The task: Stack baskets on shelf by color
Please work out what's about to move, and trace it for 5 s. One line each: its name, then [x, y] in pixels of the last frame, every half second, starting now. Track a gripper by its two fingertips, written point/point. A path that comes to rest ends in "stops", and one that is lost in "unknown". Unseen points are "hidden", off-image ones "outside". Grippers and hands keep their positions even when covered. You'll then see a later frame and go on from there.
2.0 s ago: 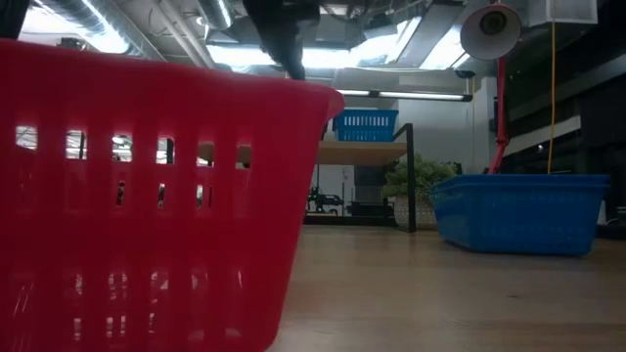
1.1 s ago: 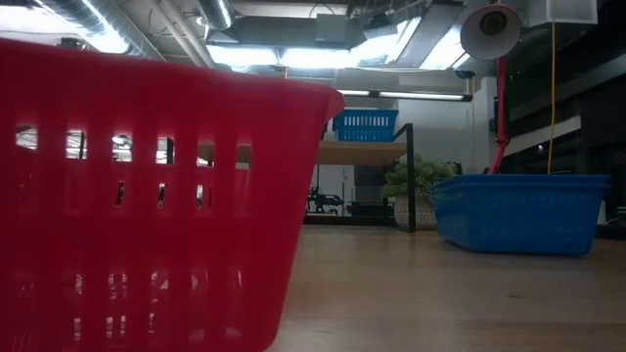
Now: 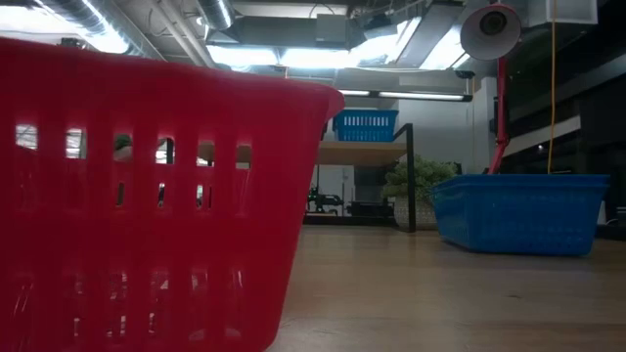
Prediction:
red plastic basket: [153, 199] [153, 199] [133, 205] [215, 5] [205, 8] [221, 78] [223, 94] [221, 95] [221, 99] [220, 116] [220, 116]
robot's left gripper: outside outside [53, 182]/outside [203, 14]/[203, 14] [213, 26]/[213, 26] [220, 86]/[220, 86] [220, 106]/[220, 106] [215, 107]/[215, 107] [217, 105]/[215, 104] [220, 83]/[218, 81] [197, 78]/[195, 74]
robot's right gripper: outside outside outside outside outside [424, 128]/[434, 123] [309, 151]/[318, 154] [303, 150]/[313, 154] [304, 151]/[313, 154] [305, 151]/[314, 154] [414, 155]/[417, 157]

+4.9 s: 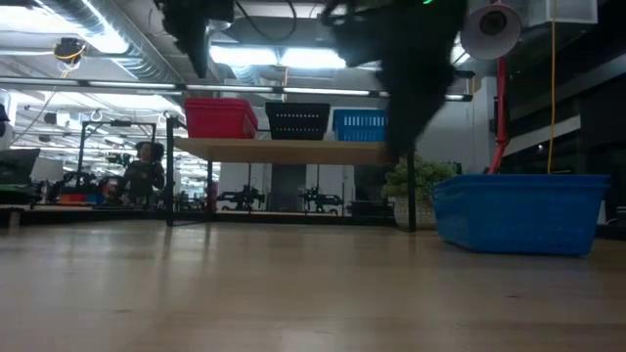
blue plastic basket: [519, 210] [519, 210] [519, 210] [519, 210] [519, 210] [519, 211] [520, 208] [521, 203] [505, 177] [465, 120] [425, 63]
blue plastic basket: [519, 217] [519, 217] [519, 217] [519, 217] [519, 217] [519, 217] [520, 214] [520, 210] [511, 208] [487, 211] [463, 214]
robot's left gripper: [206, 79]/[205, 76] [186, 56]/[186, 51] [151, 46]/[149, 41] [85, 76]/[77, 72] [98, 39]/[90, 33] [115, 33]/[110, 28] [115, 60]/[110, 57] stops
robot's right gripper: [378, 168]/[383, 168] [534, 140]/[526, 141] [555, 163]/[541, 159] [547, 169]/[529, 169] [529, 185]/[514, 184] [548, 188]/[534, 192] [545, 191]/[532, 194] [537, 193]/[536, 193] [514, 143]/[514, 143] [465, 81]/[465, 81] [449, 1]/[449, 1]

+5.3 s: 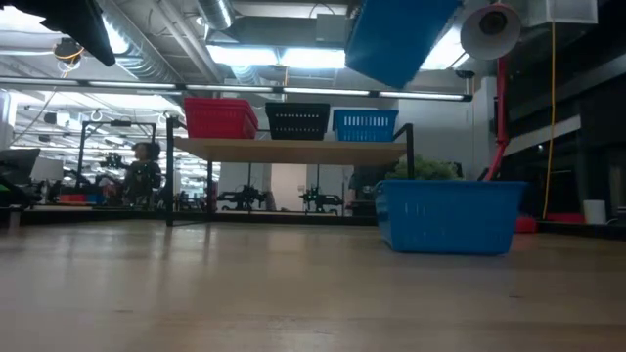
blue plastic basket: [401, 29] [396, 35] [385, 64] [374, 93] [370, 103] [367, 114] [365, 120] stops
blue plastic basket: [449, 216] [449, 216] [449, 216] [449, 216] [449, 216] [449, 216] [449, 216] [449, 216] [449, 216] [433, 196] [393, 147]
robot's left gripper: [116, 61]/[110, 57] [120, 59]/[115, 56] [120, 59]/[115, 56] [120, 59]/[115, 56] [120, 59]/[115, 56] [120, 59]/[115, 56] [127, 56]/[122, 53] [133, 50]/[129, 47] stops
robot's right gripper: outside outside [373, 46]/[373, 46] [378, 76]/[378, 76] [374, 85]/[375, 84] [364, 76]/[368, 68] [358, 58]/[359, 59] [442, 93]/[434, 105] [469, 196]/[457, 194] [469, 214]/[459, 210] [414, 141]/[414, 141]

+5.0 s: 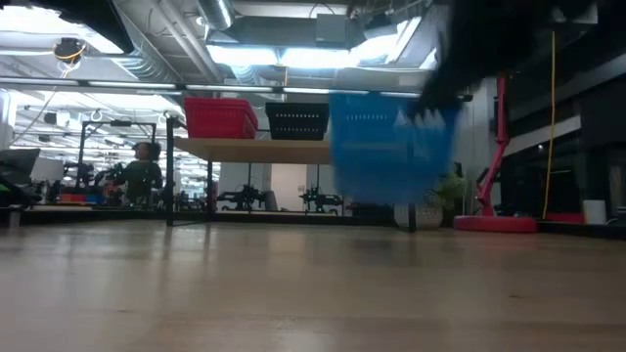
blue plastic basket: [393, 147] [375, 91] [365, 72] [366, 95] [365, 101] [368, 111] [369, 118] stops
robot's left gripper: [136, 47]/[132, 44] [136, 47]/[132, 44] [137, 47]/[133, 44] [137, 46]/[133, 44] [137, 46]/[133, 44] [137, 46]/[133, 43] [140, 24]/[138, 22] [119, 65]/[115, 59] [133, 63]/[126, 54] [154, 93]/[148, 87] [154, 96]/[147, 91]
robot's right gripper: [414, 141]/[414, 141] [368, 30]/[368, 30] [372, 67]/[372, 67] [370, 91]/[370, 91] [372, 97]/[372, 97] [374, 96]/[373, 95] [404, 30]/[401, 39] outside/[462, 2] [505, 16]/[487, 34] [549, 63]/[522, 77] [550, 63]/[523, 76]

